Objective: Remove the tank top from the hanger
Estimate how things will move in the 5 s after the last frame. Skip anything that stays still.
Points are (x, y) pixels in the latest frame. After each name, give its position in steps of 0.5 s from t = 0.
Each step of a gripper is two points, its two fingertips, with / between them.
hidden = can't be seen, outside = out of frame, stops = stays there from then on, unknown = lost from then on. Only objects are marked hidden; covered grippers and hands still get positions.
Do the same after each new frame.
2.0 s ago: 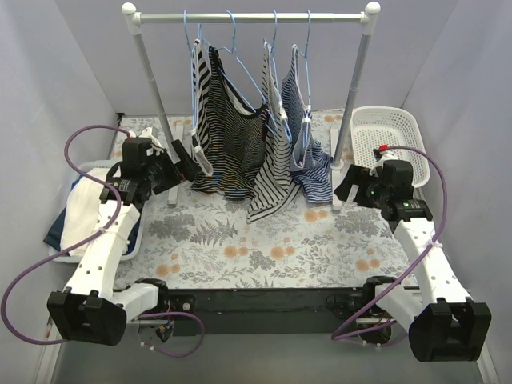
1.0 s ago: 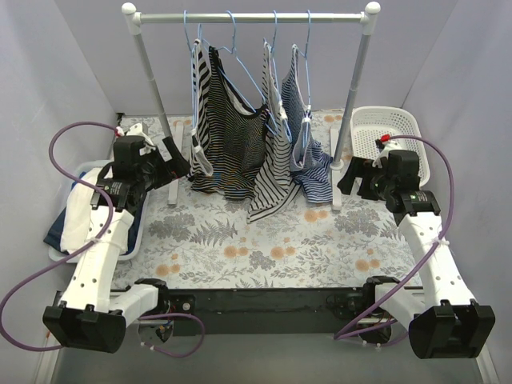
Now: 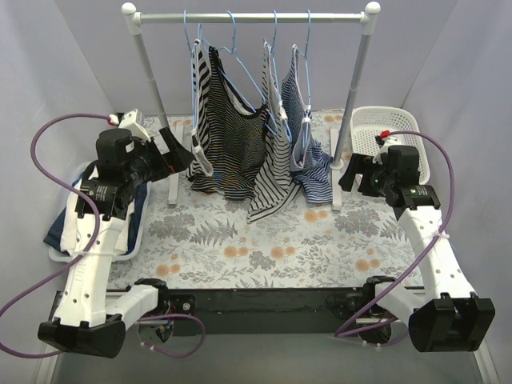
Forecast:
wide-striped black and white tank top: (202, 120) (202, 120) (202, 120) (201, 120) (201, 120) (201, 120) (201, 119) (202, 110) (196, 111) (181, 122) (173, 143)
light blue wire hanger: (194, 80) (194, 80) (194, 80) (194, 80) (194, 80) (194, 80) (192, 79) (188, 66) (179, 69) (154, 67) (137, 90)
robot's left gripper: (166, 165)/(193, 155) (164, 158)/(192, 148) (171, 114)/(196, 108) (186, 96)/(209, 90) (176, 133)/(201, 123) (187, 115)/(207, 110) (199, 110)/(200, 109) (196, 98)/(198, 98) (186, 105)/(188, 104) (164, 104)/(166, 104) (150, 132)/(152, 132)
robot's right gripper: (340, 181)/(366, 185) (341, 182)/(366, 185) (342, 185)/(368, 188) (344, 181)/(371, 184) (342, 173)/(368, 174) (340, 175)/(366, 176) (339, 180)/(364, 182) (340, 180)/(365, 182) (340, 182)/(365, 184) (340, 182)/(366, 184) (330, 190)/(352, 187)

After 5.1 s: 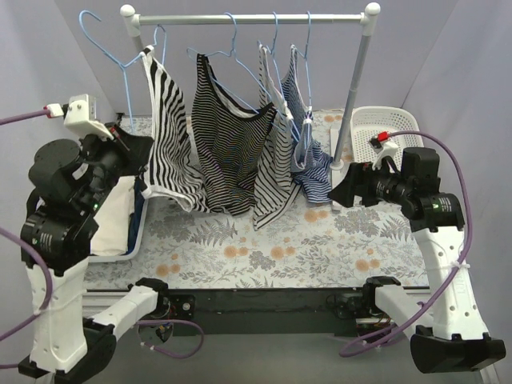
wide-striped black and white tank top: (172, 146) (181, 159) (183, 171) (186, 181) (190, 188) (197, 204) (205, 215) (211, 224) (217, 223) (225, 225) (232, 226)
light blue wire hanger: (134, 93) (161, 107) (161, 126) (162, 132) (156, 142) (173, 156) (195, 170) (210, 185) (225, 186) (244, 194) (263, 202)
robot's left gripper: (151, 137)/(153, 136) (171, 151)/(173, 151) (167, 168)/(169, 168) (171, 181)/(173, 181) (162, 185)/(164, 185) (175, 193)/(177, 193) (193, 209)/(195, 209) (201, 218)/(202, 218) (243, 231)/(245, 231) (255, 222)/(257, 223) (257, 229)/(259, 230)
robot's right gripper: (328, 194)/(348, 190) (273, 217)/(289, 210) (223, 215)/(240, 209) (230, 164)/(250, 163) (240, 176)/(261, 171) (252, 214)/(272, 202) (266, 211)/(287, 198) (260, 202)/(281, 191) (275, 200)/(298, 194) (290, 213)/(309, 212) (292, 193)/(309, 194)

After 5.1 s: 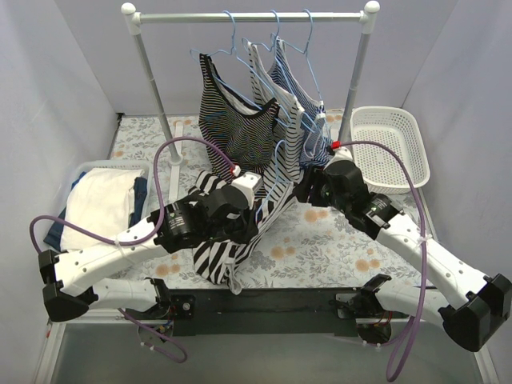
wide-striped black and white tank top: (234, 226) (235, 226) (241, 225) (250, 222) (250, 223) (250, 224) (250, 224) (249, 224) (248, 230) (249, 235) (246, 240)
light blue wire hanger: (268, 204) (269, 203) (274, 200) (280, 198) (280, 202) (281, 207) (285, 204) (287, 193) (299, 190) (266, 177) (252, 178)
robot's left gripper: (256, 230)/(258, 231) (259, 229)/(261, 230) (258, 228)/(260, 229) (254, 232)/(256, 232) (255, 237)/(257, 238) (254, 241)/(256, 242) (259, 244)/(260, 246) (259, 234)/(260, 235) (268, 231)/(269, 232) (251, 230)/(253, 231) (238, 223)/(240, 224)
robot's right gripper: (293, 190)/(308, 191) (288, 189)/(300, 190) (306, 185)/(306, 185) (328, 179)/(328, 179) (329, 178)/(329, 178) (325, 188)/(325, 188) (324, 181)/(324, 181) (324, 201)/(324, 201) (314, 204)/(328, 205) (325, 209)/(344, 213) (311, 196)/(328, 198)

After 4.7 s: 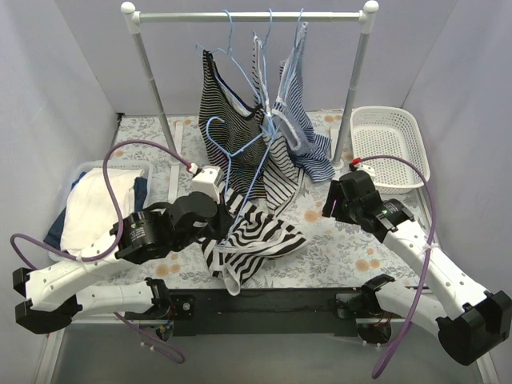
wide-striped black and white tank top: (249, 236) (245, 243) stops
light blue wire hanger: (238, 168) (262, 184) (276, 196) (279, 204) (279, 212) (274, 217) (243, 214) (210, 195) (201, 131) (165, 102) (173, 77)
robot's left gripper: (232, 219)/(234, 220) (247, 233)/(249, 234) (263, 239)/(264, 240) (265, 244)/(266, 245) (265, 248)/(267, 249) (252, 242)/(255, 243) (229, 247)/(231, 247) (203, 232)/(205, 232) (194, 179)/(197, 179) (167, 151)/(169, 150) (179, 109)/(181, 109)
robot's right gripper: (324, 209)/(343, 213) (302, 181)/(319, 181) (270, 191)/(286, 183) (274, 181)/(289, 173) (273, 182)/(274, 181) (277, 187)/(277, 187) (252, 202)/(268, 193) (275, 182)/(297, 173) (275, 191)/(299, 183) (275, 190)/(299, 182) (281, 188)/(305, 181)

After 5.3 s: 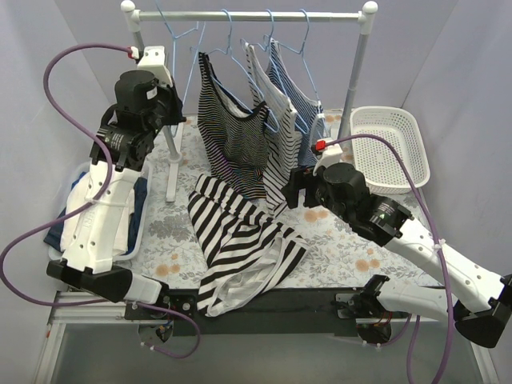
wide-striped black and white tank top: (243, 246) (243, 246) (241, 246) (237, 246) (242, 246) (251, 246) (257, 245) (275, 239) (313, 224) (331, 202) (342, 177)
light blue wire hanger: (180, 64) (195, 70) (197, 80) (195, 88) (188, 88) (181, 85) (174, 94) (169, 103) (168, 104) (170, 105) (173, 107)
white clothes rack: (250, 98) (250, 99) (244, 109) (239, 119) stops
robot's left gripper: (179, 103)/(181, 103) (179, 125)/(198, 124) (161, 142)/(194, 137) (165, 176)/(195, 167) (167, 169)/(198, 161) (163, 153)/(195, 148) (160, 139)/(193, 134) (139, 138)/(174, 130) (130, 142)/(164, 130) (135, 142)/(169, 129) (143, 144)/(176, 132)
robot's right gripper: (282, 189)/(307, 182) (277, 199)/(301, 190) (268, 232)/(290, 222) (239, 242)/(257, 231) (229, 242)/(246, 232) (253, 237)/(253, 237) (262, 234)/(262, 234) (282, 224)/(282, 224) (327, 205)/(327, 205) (370, 159)/(370, 159) (369, 112)/(369, 112)

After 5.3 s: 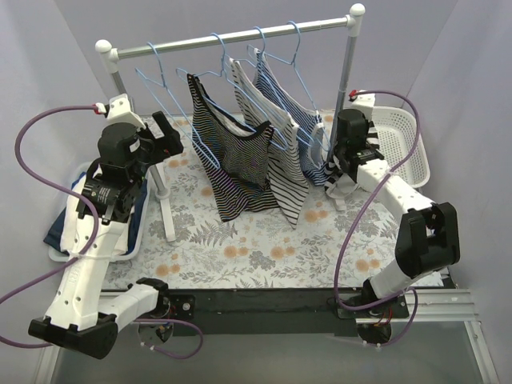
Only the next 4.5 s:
wide-striped black and white tank top: (349, 160) (352, 136) (358, 130) (360, 135) (366, 141) (377, 138) (373, 145) (368, 147) (362, 146) (362, 146)
light blue wire hanger: (175, 108) (177, 98) (187, 91) (180, 96) (181, 96) (187, 92) (184, 98) (185, 95) (186, 98) (182, 94)
white clothes rack: (235, 118) (233, 108) (235, 104) stops
white perforated basket: (389, 149) (389, 149) (391, 150) (394, 151) (397, 153) (399, 154) (398, 154) (394, 153) (386, 153) (386, 153)
robot's left gripper: (144, 144)/(177, 132) (150, 145)/(182, 134) (152, 147)/(184, 137) (154, 149)/(186, 139) (157, 150)/(188, 140) stops
robot's right gripper: (358, 128)/(358, 128) (354, 94)/(354, 94) (384, 102)/(384, 102) (379, 121)/(379, 121) (408, 132)/(408, 132) (422, 132)/(422, 132) (408, 149)/(408, 149) (361, 144)/(384, 149) (355, 146)/(368, 148) (357, 152)/(357, 152)

